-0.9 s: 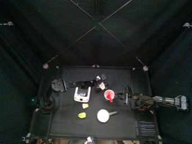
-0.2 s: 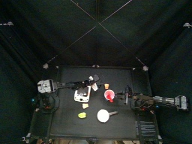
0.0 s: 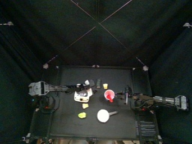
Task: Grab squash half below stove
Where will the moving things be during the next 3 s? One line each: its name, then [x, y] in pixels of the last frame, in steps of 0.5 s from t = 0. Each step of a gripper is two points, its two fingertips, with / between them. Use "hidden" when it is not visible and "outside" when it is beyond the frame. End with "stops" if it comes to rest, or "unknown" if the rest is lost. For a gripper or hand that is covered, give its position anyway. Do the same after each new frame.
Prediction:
left gripper: [97, 90]/[96, 92] [88, 104]/[85, 108] [88, 105]/[84, 108] [87, 105]/[84, 108] [86, 106]/[83, 109] stops

